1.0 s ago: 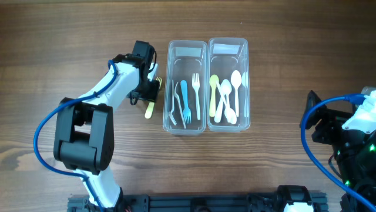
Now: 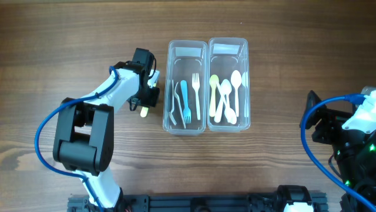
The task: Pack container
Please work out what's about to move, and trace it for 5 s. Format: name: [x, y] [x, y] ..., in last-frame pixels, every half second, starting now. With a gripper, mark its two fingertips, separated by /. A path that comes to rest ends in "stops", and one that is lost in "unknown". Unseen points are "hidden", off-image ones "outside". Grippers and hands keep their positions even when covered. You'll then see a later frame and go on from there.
yellow plastic fork: [150, 96] [146, 82] [176, 96] [187, 101] [190, 100] [193, 100] stops
robot's left gripper: [147, 103]/[149, 104] [146, 87]/[147, 87] [183, 101]/[188, 101] [160, 78]/[179, 79] [153, 117]/[162, 115] [121, 102]/[143, 97] [74, 122]/[113, 118] [76, 127]/[111, 121] [94, 130]/[124, 125] stops

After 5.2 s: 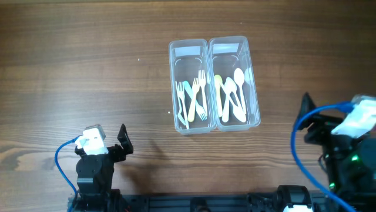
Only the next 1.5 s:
robot's right gripper: [305, 95]/[344, 102] [278, 115]/[305, 123] stops

